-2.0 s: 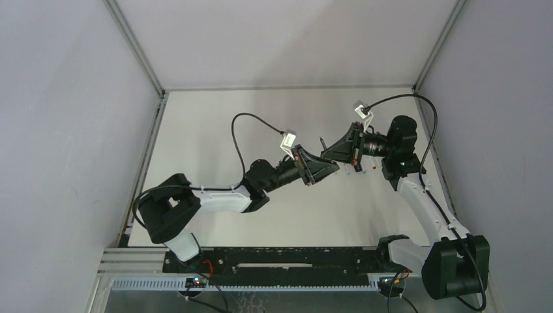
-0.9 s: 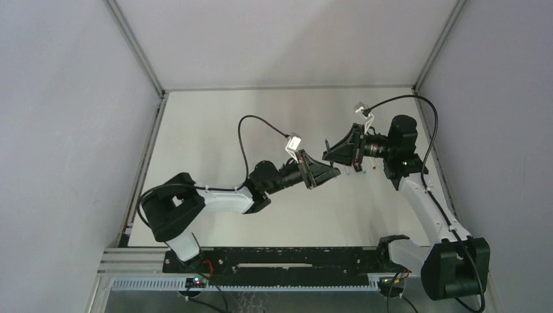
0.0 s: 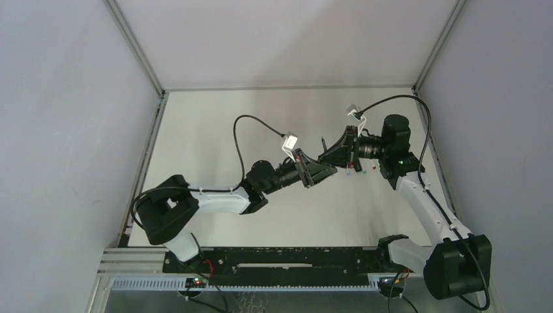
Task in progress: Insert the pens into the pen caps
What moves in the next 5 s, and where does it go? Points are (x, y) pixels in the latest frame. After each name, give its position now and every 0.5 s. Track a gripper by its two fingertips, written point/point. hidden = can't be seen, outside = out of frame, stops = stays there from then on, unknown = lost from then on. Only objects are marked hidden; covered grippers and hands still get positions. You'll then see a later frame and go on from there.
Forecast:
dark slim pen: (327, 154) (332, 150) (335, 155) (336, 155) (337, 156) (338, 156) (338, 156) (330, 170) hidden hidden hidden
robot's left gripper: (334, 167)/(334, 167) (325, 168)/(328, 172) (269, 161)/(284, 167) (245, 162)/(256, 161) (251, 168)/(257, 169) (254, 171)/(258, 171) (257, 170)/(257, 170) (271, 175)/(271, 175) (288, 199)/(288, 199) (290, 209)/(290, 209) (290, 210)/(290, 210)
robot's right gripper: (319, 159)/(319, 157) (323, 155)/(323, 155) (328, 158)/(328, 158) (330, 159)/(330, 159) (331, 158)/(331, 158) (331, 158)/(331, 158) (331, 158)/(331, 158) (324, 171)/(324, 171) (322, 195)/(322, 195) (317, 190)/(317, 190) (314, 194)/(314, 194)

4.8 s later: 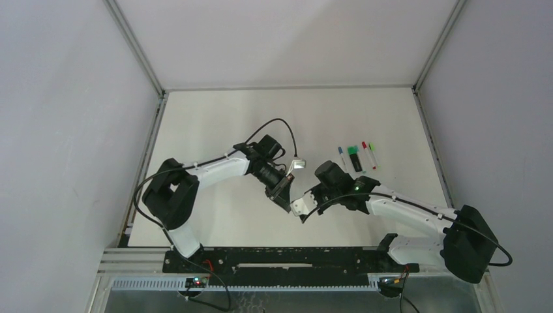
clear pen cap: hidden hidden hidden hidden hidden hidden hidden (295, 206) (307, 189) (314, 180) (316, 179)
robot's left gripper: (290, 210)/(290, 210) (290, 210)/(290, 210) (290, 211)/(290, 211) (292, 210)/(292, 210) (293, 213)/(293, 213) (296, 213)/(296, 213) (303, 205)/(304, 206) (295, 181)/(300, 185) (275, 152)/(284, 174) (285, 161)/(288, 191) (304, 159)/(303, 184)
robot's right gripper: (315, 193)/(315, 193) (312, 196)/(312, 196) (312, 197)/(312, 197) (310, 198)/(310, 198) (309, 200)/(309, 200) (311, 203)/(311, 203) (311, 208)/(311, 208) (309, 204)/(309, 204) (311, 193)/(311, 193) stops

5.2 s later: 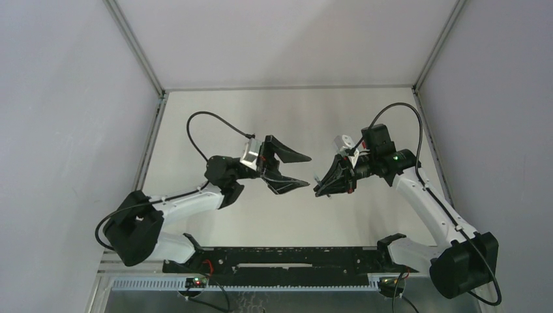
dark slim pen: (323, 188) (323, 188) (324, 185) (328, 176) (331, 169) (330, 169) (331, 168) (334, 169) (332, 169) (334, 157) (334, 163)
clear pen cap: (316, 179) (316, 179) (317, 175) (320, 164) (325, 155) (328, 153) (329, 151) (332, 152) (330, 153) (333, 140) (333, 149)
robot's left gripper: (309, 160)/(306, 183) (315, 168)/(313, 181) (317, 172)/(317, 173) (321, 158)/(321, 158) (328, 151)/(328, 151) (333, 150)/(333, 150) (332, 148)/(332, 148) (336, 149)/(336, 149) (329, 159)/(332, 161) (311, 195)/(317, 203) (298, 173)/(305, 192)
robot's right gripper: (315, 191)/(315, 191) (315, 191)/(315, 191) (316, 190)/(316, 190) (319, 177)/(319, 177) (323, 172)/(323, 172) (325, 168)/(325, 168) (323, 168)/(323, 167) (328, 168)/(328, 168) (326, 167)/(326, 167) (327, 158)/(327, 158) (327, 169)/(327, 169)

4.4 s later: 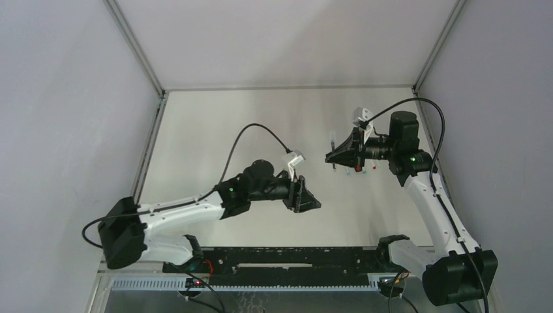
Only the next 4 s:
dark slim pen: (334, 156) (334, 162) (334, 169) (335, 164) (336, 160) (332, 165) stops
clear pen cap: (333, 139) (333, 148) (333, 156) (332, 150) (330, 144) (326, 151) (323, 156) stops
robot's left gripper: (313, 196)/(320, 203) (298, 175)/(306, 194) (299, 167)/(307, 186) (288, 165)/(298, 183) (279, 169)/(291, 184) (278, 166)/(290, 182) (275, 164)/(287, 179) (255, 145)/(271, 155) (204, 107)/(225, 109)
robot's right gripper: (327, 157)/(327, 157) (327, 169)/(327, 169) (327, 170)/(327, 170) (331, 164)/(331, 163) (330, 165)/(332, 164) (333, 168)/(337, 167) (336, 162)/(340, 160) (361, 138)/(378, 129) (387, 99)/(418, 89)

